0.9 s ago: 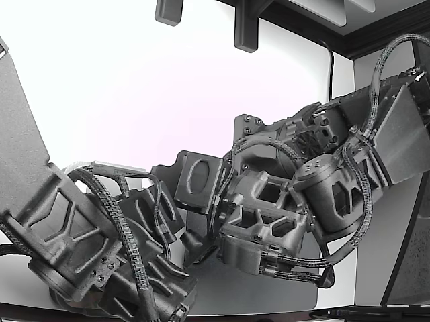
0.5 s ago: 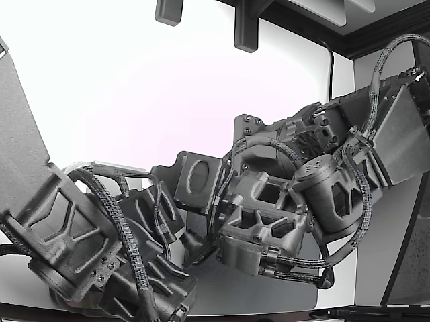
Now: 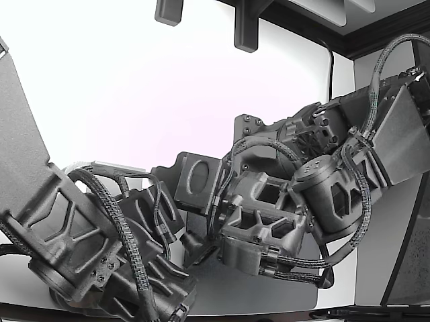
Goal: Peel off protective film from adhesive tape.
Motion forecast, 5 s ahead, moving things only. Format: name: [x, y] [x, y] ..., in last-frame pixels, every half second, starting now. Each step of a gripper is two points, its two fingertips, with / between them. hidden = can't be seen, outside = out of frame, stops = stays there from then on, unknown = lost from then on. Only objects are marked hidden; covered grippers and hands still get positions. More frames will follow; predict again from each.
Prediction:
small white protective film: hidden hidden hidden hidden hidden hidden hidden [167, 170] [183, 152] [197, 121] [199, 112]
right gripper: [150, 174]/[153, 179] [151, 175]/[154, 180] [151, 176]/[154, 181] [152, 177]/[155, 182] [150, 176]/[153, 180] [154, 170]/[157, 175] [159, 165]/[162, 170] [163, 160]/[167, 164] [180, 125]/[183, 145] [199, 81]/[194, 118] [203, 81]/[197, 111]

